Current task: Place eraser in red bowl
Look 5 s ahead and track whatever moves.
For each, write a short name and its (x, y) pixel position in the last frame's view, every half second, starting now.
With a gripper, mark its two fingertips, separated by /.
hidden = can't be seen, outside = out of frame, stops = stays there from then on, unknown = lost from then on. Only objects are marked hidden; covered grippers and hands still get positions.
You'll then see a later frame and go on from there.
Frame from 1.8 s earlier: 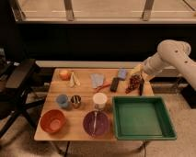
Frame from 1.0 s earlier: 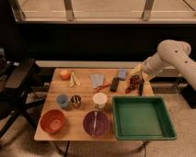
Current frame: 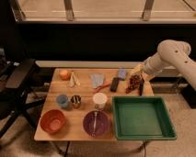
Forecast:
robot's right gripper: (132, 75)/(148, 80) (132, 75)/(148, 80) (130, 75)/(146, 80) (116, 77)/(131, 80) (115, 78)/(130, 81) (112, 78)/(126, 81) (110, 80)/(123, 83) stops

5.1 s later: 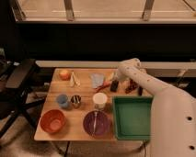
black eraser: (115, 85) (115, 85) (113, 82) (111, 79) (105, 78) (101, 77) (88, 79) (79, 86) (75, 88) (67, 91) (58, 96)
robot's right gripper: (110, 80)/(123, 83) (112, 81)/(122, 84) (116, 82)/(117, 82) (114, 77)/(115, 77) (103, 74)/(104, 74) (103, 74)/(104, 74) (96, 73)/(97, 73) (78, 83)/(79, 83) (77, 84)/(78, 83) (65, 88)/(65, 87) (56, 93)/(57, 92)

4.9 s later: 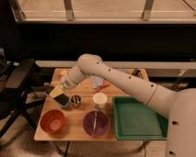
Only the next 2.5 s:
black eraser: (58, 96) (58, 96) (49, 101) (49, 106) (48, 111) (48, 115)
robot's right gripper: (56, 93)/(57, 92) (56, 93)/(57, 92) (47, 98)/(48, 97) (40, 107)/(44, 102) (39, 115)/(49, 102) (40, 116)/(51, 103)

